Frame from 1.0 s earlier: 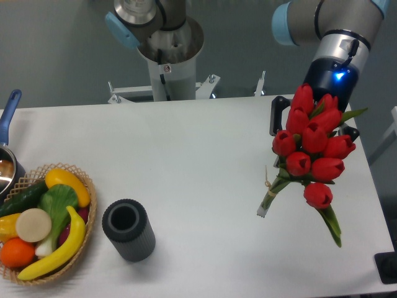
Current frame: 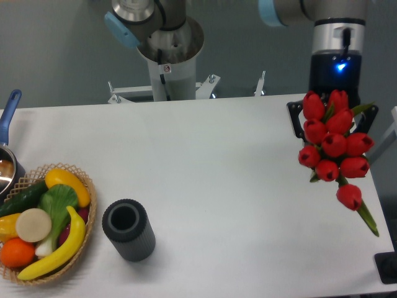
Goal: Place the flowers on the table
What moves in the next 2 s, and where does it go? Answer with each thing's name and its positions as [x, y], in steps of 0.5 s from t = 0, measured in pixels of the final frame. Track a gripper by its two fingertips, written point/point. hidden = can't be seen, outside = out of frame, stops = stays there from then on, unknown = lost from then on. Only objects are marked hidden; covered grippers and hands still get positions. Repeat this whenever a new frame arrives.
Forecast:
red tulip bouquet: [336, 148] [282, 201] [253, 212] [248, 217] [243, 221]
gripper: [349, 158]/[319, 157] [305, 195]/[280, 195] [272, 205]/[254, 200] [257, 212]/[240, 205] [261, 212]/[232, 199]

